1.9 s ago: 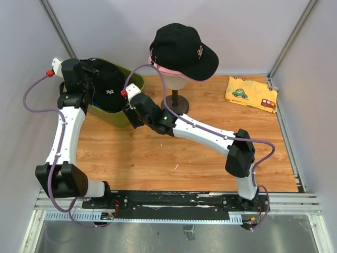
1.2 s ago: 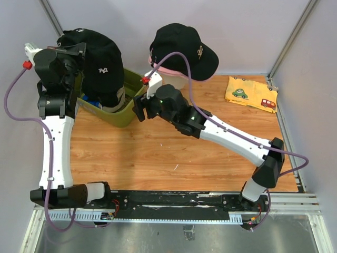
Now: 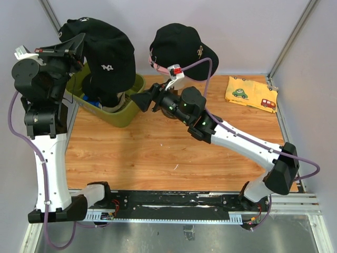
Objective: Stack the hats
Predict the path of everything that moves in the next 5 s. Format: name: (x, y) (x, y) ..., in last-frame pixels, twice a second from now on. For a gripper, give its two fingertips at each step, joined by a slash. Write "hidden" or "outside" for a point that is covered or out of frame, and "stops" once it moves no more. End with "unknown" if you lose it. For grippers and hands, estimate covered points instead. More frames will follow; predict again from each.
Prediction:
black cap with white NY logo: (104, 52) (106, 53) (110, 53) (115, 47) (122, 44) (144, 37) (160, 30) (172, 23) (180, 25) (179, 28) (180, 34)
robot's left gripper: (83, 34)/(83, 34) (85, 34)/(85, 34) (88, 34)/(88, 34) (87, 33)/(87, 33) (85, 34)/(85, 34) (98, 31)/(98, 31) (118, 23)/(118, 23) (131, 13)/(131, 12) (144, 14)/(144, 12) (144, 16)/(144, 16) (149, 17)/(149, 17)
robot's right gripper: (131, 95)/(142, 92) (124, 92)/(134, 89) (119, 87)/(126, 85) (122, 85)/(124, 85) (134, 76)/(135, 76) (153, 62)/(154, 62) (184, 30)/(184, 31) (199, 22)/(199, 23) (210, 26)/(210, 27) (207, 29)/(206, 30) (208, 28)/(205, 31)

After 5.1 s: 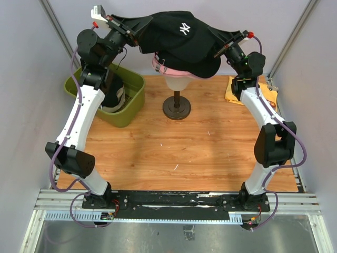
black cap with white NY logo: (180, 35) (182, 34) (183, 29) (183, 31) (183, 35) (184, 37) (186, 38) (188, 39) (190, 40) (190, 42) (189, 44)
robot's left gripper: (151, 17)/(151, 17) (153, 19)/(153, 19) (143, 29)/(142, 23) (139, 35)/(139, 27) (138, 36)/(138, 26) (145, 35)/(147, 26) (149, 34)/(150, 30) (152, 28)/(152, 28) (160, 28)/(160, 28) (161, 29)/(161, 29) (163, 28)/(163, 28)
robot's right gripper: (209, 28)/(206, 31) (212, 27)/(209, 29) (214, 25)/(213, 26) (215, 28)/(214, 29) (216, 30)/(215, 31) (215, 35)/(214, 36) (215, 35)/(214, 36) (216, 34)/(214, 36) (223, 34)/(218, 39) (221, 41)/(216, 46) (219, 47)/(215, 53)

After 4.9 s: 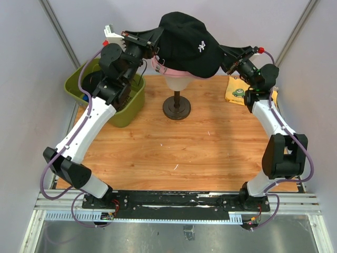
robot's left gripper: (162, 28)/(162, 28) (164, 27)/(164, 27) (166, 27)/(166, 27) (166, 25)/(166, 25) (164, 29)/(164, 29) (161, 26)/(161, 26) (161, 25)/(161, 25) (165, 33)/(165, 33) (167, 44)/(167, 44) (155, 45)/(158, 40) (147, 36)/(150, 30)
robot's right gripper: (219, 46)/(215, 52) (217, 52)/(213, 58) (214, 56)/(211, 62) (205, 59)/(203, 64) (211, 51)/(210, 52) (218, 39)/(217, 40) (219, 36)/(217, 37) (218, 38)/(217, 39) (220, 41)/(219, 42) (220, 41)/(217, 45) (224, 38)/(220, 43)

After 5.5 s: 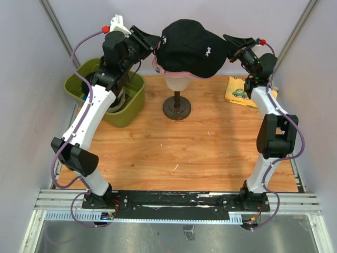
robot's left gripper: (155, 41)/(159, 37) (155, 43)/(160, 40) (159, 41)/(159, 41) (158, 36)/(158, 36) (157, 33)/(157, 33) (158, 36)/(158, 36) (158, 43)/(158, 43) (156, 46)/(156, 46) (154, 48)/(154, 48) (154, 49)/(154, 49) (151, 50)/(154, 48)
robot's right gripper: (224, 35)/(221, 39) (223, 34)/(221, 37) (222, 34)/(221, 36) (222, 32)/(222, 33) (222, 28)/(221, 28) (219, 34)/(218, 35) (216, 43)/(216, 44) (215, 44)/(214, 45) (215, 45)/(213, 47) (226, 41)/(224, 47) (224, 66)/(223, 72)

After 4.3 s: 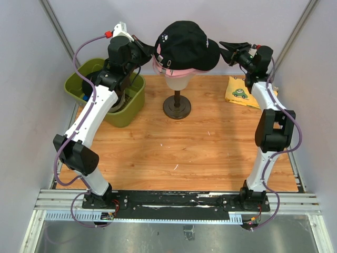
robot's left gripper: (154, 48)/(154, 48) (154, 49)/(154, 49) (143, 55)/(149, 49) (132, 74)/(137, 69) (138, 92)/(142, 89) (161, 118)/(165, 116) (168, 126)/(172, 124) (167, 123)/(172, 120) (164, 118)/(170, 114) stops
robot's right gripper: (220, 43)/(218, 47) (227, 55)/(225, 61) (221, 75)/(221, 80) (198, 93)/(201, 97) (187, 102)/(194, 104) (182, 99)/(186, 104) (184, 82)/(186, 87) (178, 86)/(181, 90) (174, 92)/(177, 96) (178, 96)/(180, 100) (181, 98)/(184, 101)

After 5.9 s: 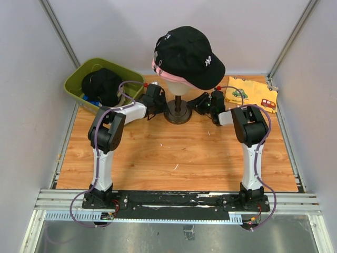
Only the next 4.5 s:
black cap with white NY logo: (189, 56) (184, 62) (182, 65) stops
pink cap: (184, 64) (180, 69) (178, 72) stops
mannequin head stand: (179, 85) (175, 89) (173, 91) stops
robot's left gripper: (162, 112)/(169, 110) (163, 108)/(169, 107) (160, 113)/(168, 110) (152, 117)/(161, 114) (136, 106)/(146, 100) (104, 95)/(112, 85) (101, 95)/(108, 85) (101, 93)/(108, 84) (105, 87)/(105, 87) (101, 81)/(101, 81)
robot's right gripper: (186, 104)/(189, 107) (183, 108)/(186, 112) (185, 114)/(189, 119) (192, 115)/(196, 121) (198, 118)/(203, 123) stops

